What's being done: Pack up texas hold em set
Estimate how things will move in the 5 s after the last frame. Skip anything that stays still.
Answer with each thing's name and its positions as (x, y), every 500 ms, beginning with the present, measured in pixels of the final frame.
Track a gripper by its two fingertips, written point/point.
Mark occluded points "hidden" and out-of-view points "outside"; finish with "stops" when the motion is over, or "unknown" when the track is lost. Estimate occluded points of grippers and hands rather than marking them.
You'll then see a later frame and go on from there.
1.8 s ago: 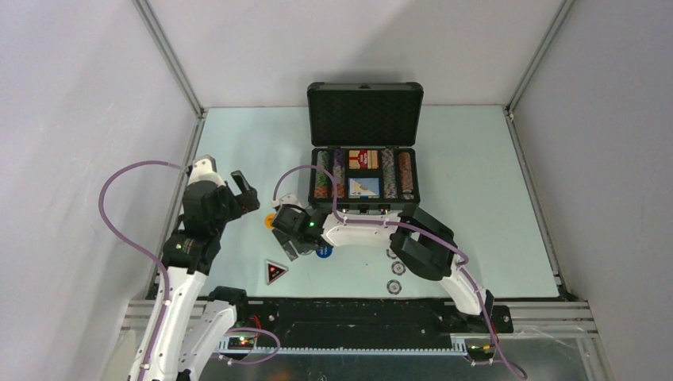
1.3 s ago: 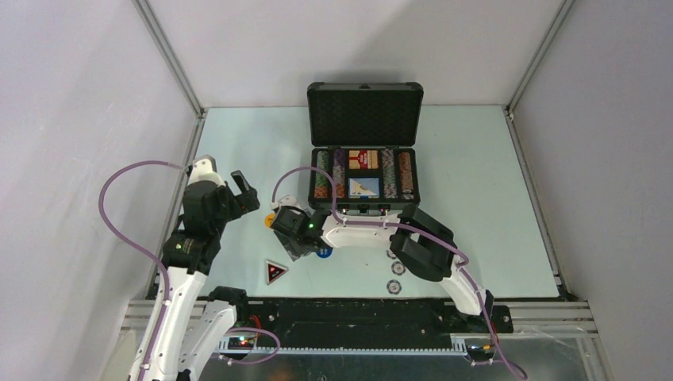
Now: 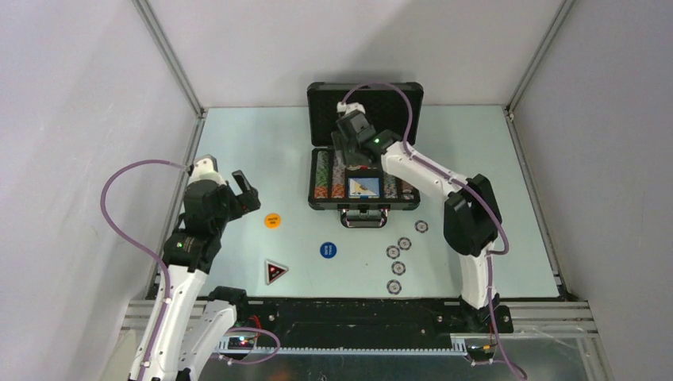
robot's left gripper: (225, 201)/(255, 190) (226, 201)/(256, 191) (227, 203)/(256, 193) (226, 203)/(256, 193) (215, 205)/(246, 193) (189, 215)/(218, 194) stops
robot's right gripper: (344, 161)/(362, 156) (354, 155)/(372, 151) (355, 157)/(374, 153) (351, 156)/(377, 150) (317, 211)/(345, 201) (277, 254)/(308, 249) (269, 262)/(299, 259) (264, 268)/(294, 263) (265, 270)/(289, 265) (266, 272)/(286, 266) (270, 272)/(290, 265)

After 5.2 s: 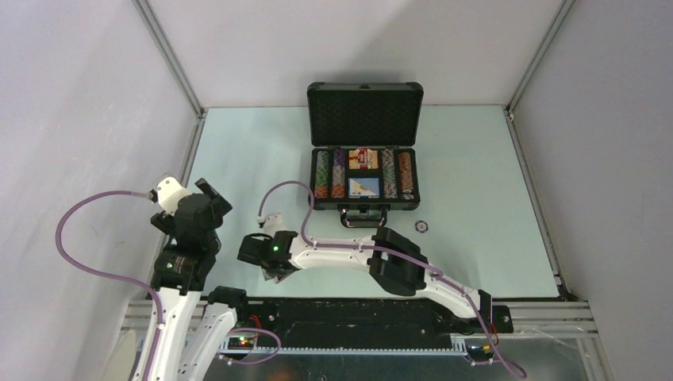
black and red triangular button: (282, 272) (298, 268) (299, 268) (299, 268) (300, 268) (304, 268) (310, 267) hidden hidden (367, 152) (365, 155)
robot's right gripper: (278, 271)/(297, 264) (294, 265)/(318, 259) (295, 265)/(317, 259) (295, 266)/(317, 260) (297, 266)/(316, 260) (300, 265)/(319, 259) (313, 259)/(331, 253) (327, 210)/(346, 206) (350, 145)/(369, 145) (361, 148)/(379, 149) (357, 153)/(376, 153)

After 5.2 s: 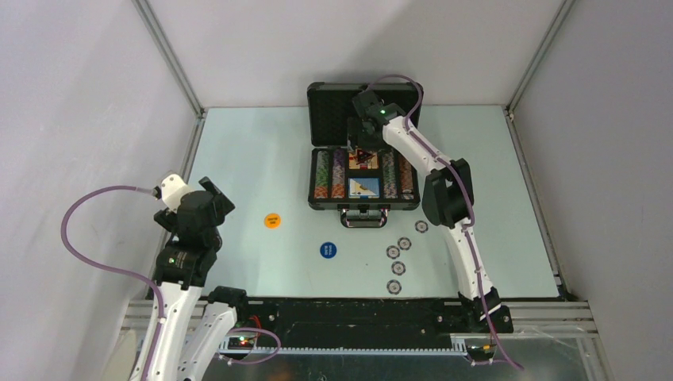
robot's right gripper: (355, 153)/(379, 153) (358, 151)/(386, 150) (346, 179)/(377, 173) (342, 219)/(371, 209) (317, 249)/(344, 240) (312, 257)/(335, 249) (316, 252)/(336, 246) (320, 251)/(334, 247) (324, 249)/(337, 245) (319, 244)/(341, 239) (321, 250)/(342, 246)

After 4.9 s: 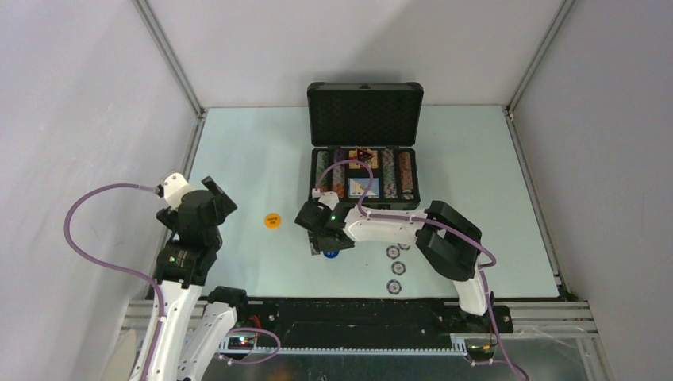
robot's right gripper: (320, 249)/(341, 245) (325, 250)/(341, 247) (326, 250)/(340, 247) (331, 233)/(344, 231) (321, 244)/(344, 240) (319, 251)/(339, 247) (319, 254)/(337, 249) (321, 254)/(337, 250) (320, 254)/(337, 249) (323, 253)/(336, 249) (325, 245)/(338, 242)

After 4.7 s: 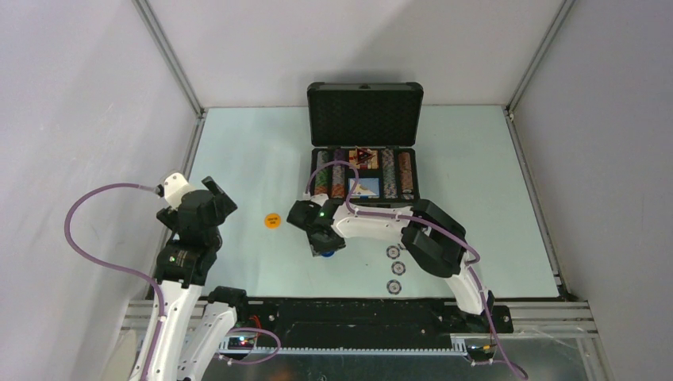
blue round button: (327, 248) (325, 231) (323, 219) (322, 217) hidden hidden hidden hidden hidden hidden hidden
orange round button: (272, 221) (272, 221) (272, 221) (272, 221) (272, 221) (273, 222) (279, 226) (307, 240) (332, 254) stops
robot's right gripper: (322, 252)/(335, 248) (330, 225)/(344, 222) (299, 222)/(322, 216) (262, 220)/(286, 211) (260, 221)/(279, 209) (262, 220)/(275, 211) (268, 223)/(278, 216) (301, 234)/(310, 229) (326, 251)/(339, 246) (324, 253)/(343, 247) (329, 257)/(344, 252)

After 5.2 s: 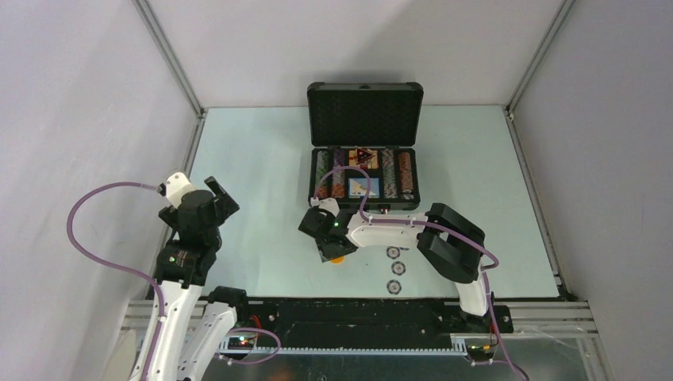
orange round button: (336, 256) (347, 252) (391, 235) stops
robot's left gripper: (195, 215)/(223, 195) (195, 215)/(224, 195) (195, 215)/(224, 195) (227, 208)/(256, 195) (275, 214)/(304, 211) (299, 220)/(327, 220) (310, 212)/(335, 213) (312, 211)/(332, 213) (313, 213)/(332, 214) (314, 214)/(330, 214) (316, 218)/(331, 219)
robot's right gripper: (329, 257)/(344, 252) (334, 254)/(347, 250) (334, 226)/(349, 222) (370, 229)/(389, 227) (386, 229)/(406, 229) (395, 233)/(415, 234) stops

